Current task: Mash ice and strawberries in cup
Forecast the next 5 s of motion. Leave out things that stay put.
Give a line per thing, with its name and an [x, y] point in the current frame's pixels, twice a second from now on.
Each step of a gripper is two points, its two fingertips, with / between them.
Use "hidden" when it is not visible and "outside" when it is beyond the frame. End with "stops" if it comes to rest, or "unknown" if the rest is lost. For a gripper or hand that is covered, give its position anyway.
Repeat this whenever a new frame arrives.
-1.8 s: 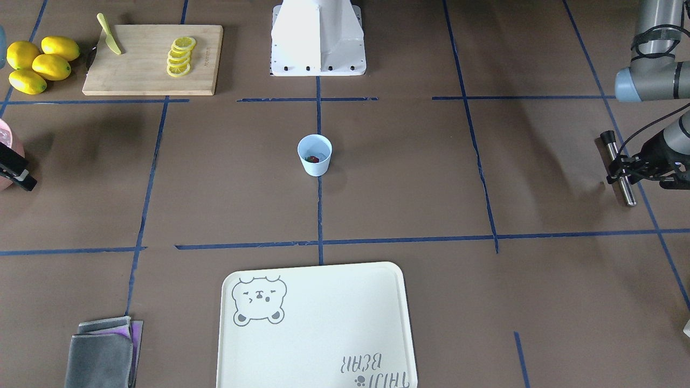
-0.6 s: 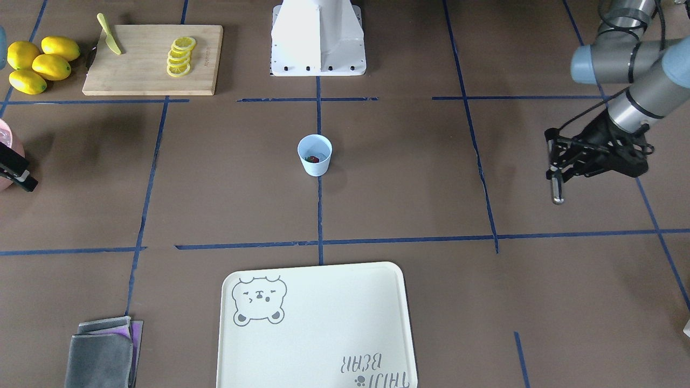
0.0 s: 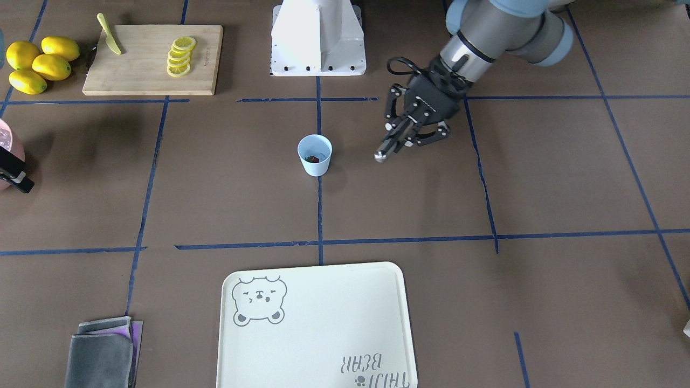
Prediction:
steel muddler with black tip: [392, 140] [343, 122] [308, 112] [305, 118] [302, 124] [301, 130] [304, 133] [308, 136] [321, 139] [334, 143] [346, 147]
robot's left gripper: [399, 150]/[388, 141] [322, 125]/[312, 116] [302, 116]/[292, 107] [296, 124]/[286, 115] [294, 126]/[285, 117] [299, 135]/[290, 127] [303, 135]/[295, 127] [301, 133]/[293, 124] [297, 115]/[288, 106] [311, 122]/[300, 114] [384, 167]/[372, 162]

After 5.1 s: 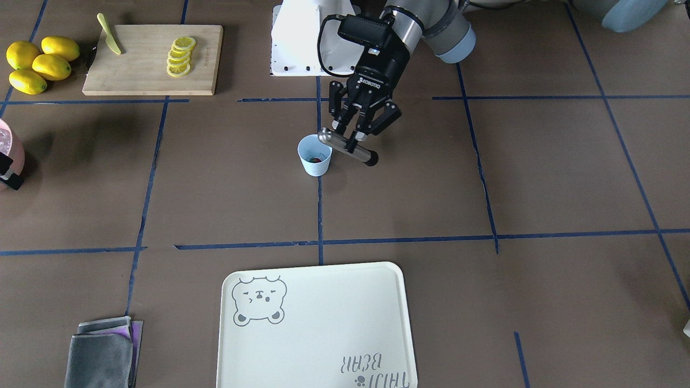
steel muddler with black tip: [348, 148] [470, 151] [589, 155] [600, 151] [611, 147] [615, 151] [618, 155] [620, 159] stops
robot's left gripper: [401, 174]/[388, 169] [515, 191]/[501, 187] [593, 168]/[580, 166] [615, 160]/[603, 160] [621, 163]/[609, 164] [622, 170]/[611, 170] [627, 170]/[615, 171] [627, 172]/[616, 173] [630, 176]/[613, 177] [642, 175]/[605, 176] [661, 163]/[623, 163]
robot's right gripper: [18, 185]/outside [17, 184]/outside [16, 185]/outside [16, 185]/outside [15, 185]/outside [15, 185]/outside [15, 185]/outside [15, 185]/outside [16, 185]/outside [15, 184]/outside outside

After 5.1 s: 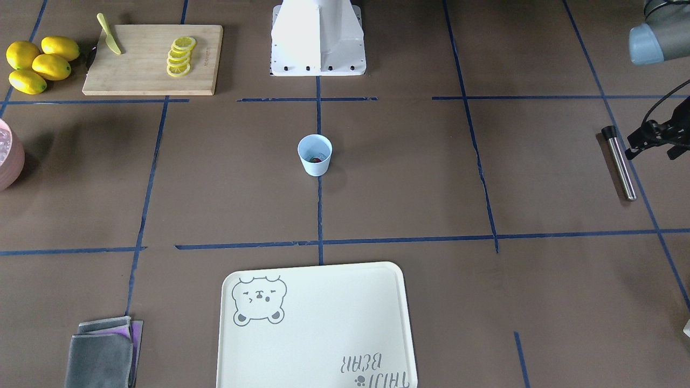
robot's left gripper: [667, 158]/[628, 158] outside outside outside outside outside stops

